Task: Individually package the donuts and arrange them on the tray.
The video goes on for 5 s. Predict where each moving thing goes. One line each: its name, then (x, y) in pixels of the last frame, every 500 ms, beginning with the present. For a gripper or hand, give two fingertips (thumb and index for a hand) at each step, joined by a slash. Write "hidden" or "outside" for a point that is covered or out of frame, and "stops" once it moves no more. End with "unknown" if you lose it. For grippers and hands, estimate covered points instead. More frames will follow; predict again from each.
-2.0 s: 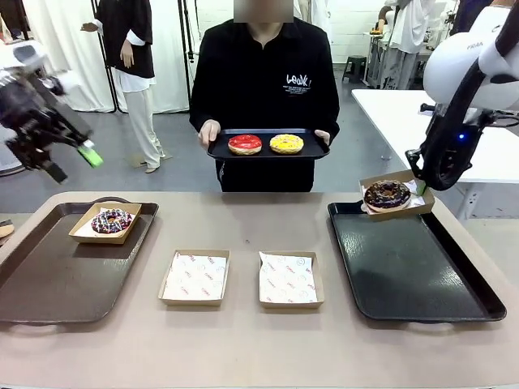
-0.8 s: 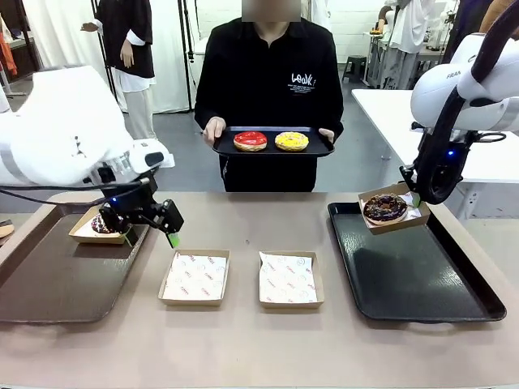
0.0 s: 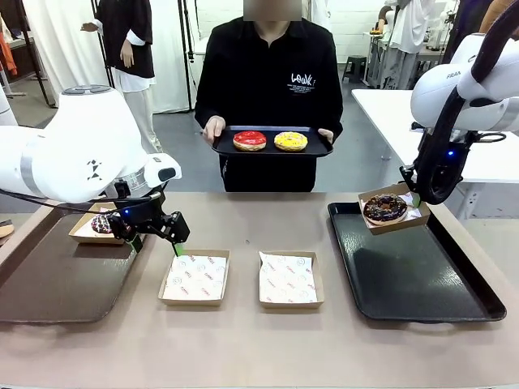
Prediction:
chocolate sprinkle donut: (385, 209) (385, 209) (378, 217) (381, 220) (382, 223) (382, 224) (381, 226) (383, 228) stops
paper-lined cardboard box: (394, 208) (394, 208) (386, 215) (389, 218) (390, 221) (389, 222) (389, 224) (391, 228) stops
paper-lined cardboard box: (195, 278) (195, 278) (195, 278) (195, 278) (195, 278) (195, 278) (195, 278) (193, 277) (191, 277) (195, 258) (202, 225)
robot's left gripper: (179, 253)/(142, 251) (179, 253)/(142, 250) (183, 256)/(144, 254) (185, 263)/(145, 260) (184, 268)/(143, 267) (187, 275)/(147, 276) (172, 280)/(161, 281) (169, 280)/(167, 280) (169, 279)/(168, 279) (169, 277)/(169, 277) (172, 235)/(171, 235)
robot's right gripper: (418, 205)/(417, 205) (417, 205)/(416, 205) (409, 211)/(408, 211) (412, 216)/(412, 216) (411, 216)/(411, 216) (410, 217)/(410, 217) (412, 218)/(407, 218) (427, 216)/(394, 215) (426, 218)/(395, 216) (428, 217)/(394, 215) (447, 191)/(415, 176)

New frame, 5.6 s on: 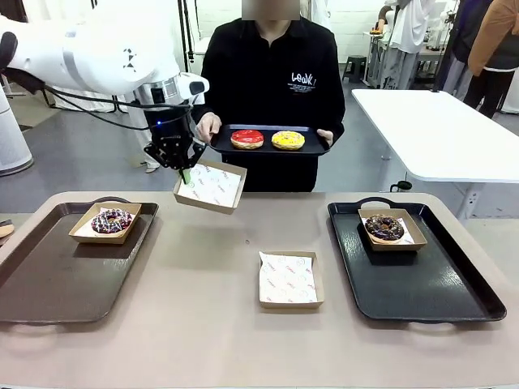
red glazed donut: (247, 139) (248, 137) (248, 135) (242, 140) (230, 163) (222, 178) (226, 179) (221, 178) (198, 172) (170, 174) (131, 203)
yellow sprinkle donut: (288, 140) (288, 140) (289, 140) (290, 141) (289, 141) (286, 142) (279, 146) (274, 148) (276, 148) (279, 147) (285, 144)
paper-lined cardboard box: (210, 186) (213, 183) (217, 180) (218, 178) (218, 179) (218, 181) (219, 180) (214, 179) (188, 173) (159, 175) (118, 205)
small black tray: (269, 140) (270, 141) (271, 141) (271, 141) (271, 142) (269, 142) (261, 145) (257, 147) (258, 147) (260, 147) (267, 144)
hand on the left: (216, 132)/(208, 142) (227, 131)/(231, 140) (239, 129)/(253, 139) (236, 134)/(258, 145) (220, 154)/(245, 166) (207, 160)/(226, 173) (206, 134)/(200, 147) (203, 136)/(197, 147) (203, 141)/(197, 149) (204, 144)/(198, 150) (210, 141)/(203, 148)
hand on the right: (317, 131)/(328, 144) (317, 131)/(328, 144) (317, 131)/(328, 144) (317, 131)/(329, 143) (317, 131)/(328, 143) (314, 131)/(325, 143) (308, 135)/(318, 147) (303, 138)/(313, 150) (304, 138)/(315, 150) (307, 137)/(319, 149) (314, 135)/(326, 147)
robot's left gripper: (185, 182)/(185, 182) (193, 174)/(192, 174) (195, 174)/(194, 174) (195, 174)/(194, 174) (195, 174)/(194, 174) (195, 174)/(194, 174) (195, 174)/(194, 174) (195, 174)/(194, 174) (190, 164)/(189, 164) (135, 166)/(134, 166) (90, 198)/(89, 197)
robot's right gripper: outside outside outside outside outside outside outside outside (503, 210)/(499, 187) (439, 189)/(415, 177) (394, 231)/(361, 228)

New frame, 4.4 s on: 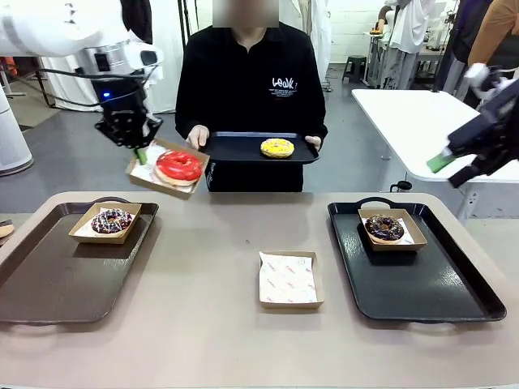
red glazed donut: (178, 168) (135, 201) (113, 212) (113, 212) (106, 212) (74, 215) (45, 226) (46, 230) (49, 238) (53, 251) (57, 260)
yellow sprinkle donut: (277, 148) (285, 144) (288, 145) stops
paper-lined cardboard box: (168, 168) (123, 203) (99, 214) (100, 214) (93, 214) (60, 215) (34, 227) (33, 231) (36, 239) (40, 253) (44, 262)
small black tray: (259, 148) (266, 144) (269, 144) stops
hand on the left: (203, 145)/(196, 150) (209, 141)/(203, 148) (212, 139)/(206, 148) stops
hand on the right: (306, 138)/(317, 150) (314, 135)/(325, 147) (317, 135)/(328, 148) (318, 135)/(329, 148) (317, 135)/(328, 147) stops
robot's left gripper: (146, 161)/(145, 161) (99, 192)/(98, 192) (72, 205)/(71, 205) (73, 205)/(72, 205) (72, 205)/(71, 205) (31, 208)/(30, 208) (1, 221)/(0, 221) (1, 224)/outside (7, 235)/(6, 235) (9, 246)/(8, 246) (16, 261)/(16, 261)
robot's right gripper: (454, 184)/(433, 169) (398, 225)/(366, 222) (388, 240)/(354, 236) (386, 239)/(353, 236) (386, 239)/(353, 235) (367, 257)/(327, 257) (349, 264)/(306, 264) (344, 266)/(302, 264) (342, 279)/(301, 274) (333, 281)/(294, 275) (329, 280)/(290, 273)

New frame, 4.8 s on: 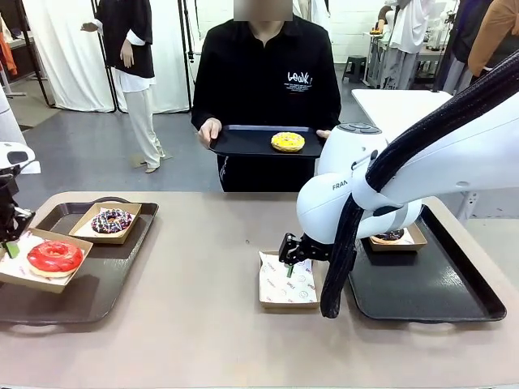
yellow sprinkle donut: (288, 142) (289, 142) (289, 142) (289, 142) (289, 142) (288, 142) (287, 142) (287, 140) (285, 141) (283, 140) (278, 135)
paper-lined cardboard box: (42, 261) (46, 264) (48, 264) (49, 263) (48, 270) stops
paper-lined cardboard box: (290, 280) (290, 280) (290, 280) (290, 280) (290, 280) (281, 279) (281, 278) (279, 235) (265, 179) (262, 175) (261, 172)
hand on the left: (214, 137)/(208, 145) (215, 138)/(208, 146) (215, 138)/(209, 146) (216, 138)/(209, 146) (216, 138)/(209, 146) (216, 138)/(209, 146) (216, 138)/(208, 146) (216, 136)/(208, 145) (218, 124)/(209, 133) (248, 133)/(252, 137) (269, 137)/(283, 137)
robot's left gripper: (13, 257)/(13, 257) (19, 261)/(19, 261) (22, 260)/(21, 260) (24, 258)/(23, 258) (30, 260)/(18, 260) (39, 257)/(7, 257) (41, 251)/outside (30, 224)/outside outside outside outside
robot's right gripper: (330, 280)/(290, 274) (329, 281)/(290, 275) (329, 281)/(290, 275) (328, 281)/(290, 275) (322, 283)/(294, 279) (312, 284)/(305, 283) (308, 281)/(307, 281) (311, 243)/(310, 243) (300, 183)/(299, 183) (285, 171)/(284, 171) (291, 170)/(290, 170)

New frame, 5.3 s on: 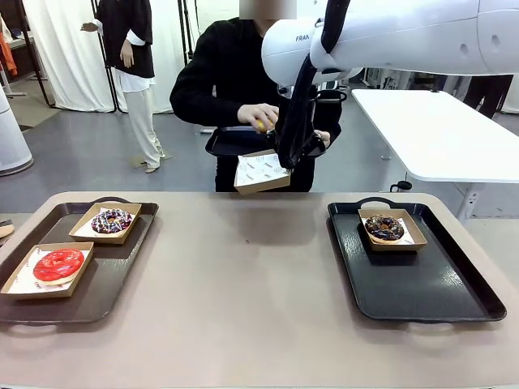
yellow sprinkle donut: (267, 122) (252, 149) (261, 169) (261, 171) (263, 170) (307, 178) (380, 202) (391, 208) (391, 208) (394, 216) (400, 237)
paper-lined cardboard box: (262, 172) (260, 172) (261, 174) (263, 173) (265, 172) (311, 180) (388, 202) (399, 207) (400, 207) (403, 216) (409, 236)
small black tray: (265, 143) (268, 143) (269, 143) (259, 145) (247, 147) (241, 149) (244, 149) (284, 145) (330, 133) (361, 126) (387, 123)
hand on the left: (259, 128)/(276, 125) (248, 149)/(266, 150) (259, 166)/(277, 176) (239, 139)/(233, 151) (196, 145)/(187, 149) (188, 148)/(180, 152) (189, 149)/(182, 155) (234, 149)/(228, 158) (295, 140)/(292, 149) (345, 135)/(343, 143) (394, 135)/(389, 142)
hand on the right: (315, 132)/(326, 147) (315, 131)/(327, 145) (315, 131)/(328, 144) outside outside (291, 136)/(303, 149) (293, 135)/(305, 148) (315, 128)/(328, 136) (339, 115)/(353, 120) (354, 108)/(368, 112) (366, 106)/(378, 109)
robot's right gripper: (291, 170)/(290, 170) (290, 170)/(289, 170) (290, 170)/(289, 170) (290, 170)/(289, 170) (293, 168)/(293, 168) (345, 177)/(344, 177) (418, 199)/(418, 199) (427, 204)/(426, 204) (428, 205)/(427, 205) (435, 213)/(434, 213) (441, 236)/(440, 236)

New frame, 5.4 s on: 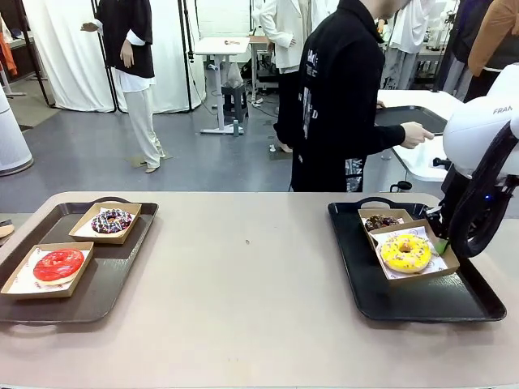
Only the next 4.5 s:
yellow sprinkle donut: (405, 254) (404, 265) (401, 267) (402, 270) stops
paper-lined cardboard box: (414, 252) (411, 263) (409, 266) (410, 268) stops
small black tray: (408, 120) (422, 129) (430, 142) (436, 144) (438, 144) stops
hand on the left: (433, 135)/(427, 141) (438, 137)/(436, 146) (440, 149)/(444, 158) (441, 152)/(449, 161) (443, 153)/(452, 162) (444, 154)/(453, 163) (447, 154)/(454, 163) stops
hand on the right: (376, 105)/(385, 107) (391, 113)/(403, 112) (402, 126)/(411, 124) (406, 126)/(416, 125) stops
robot's right gripper: (442, 250)/(441, 250) (439, 262)/(438, 261) (436, 265)/(435, 265) (456, 264)/(417, 260) (456, 259)/(419, 255) (460, 255)/(419, 251) (466, 222)/(432, 209) (485, 171)/(472, 136) (503, 190)/(502, 152) (505, 208)/(506, 171)

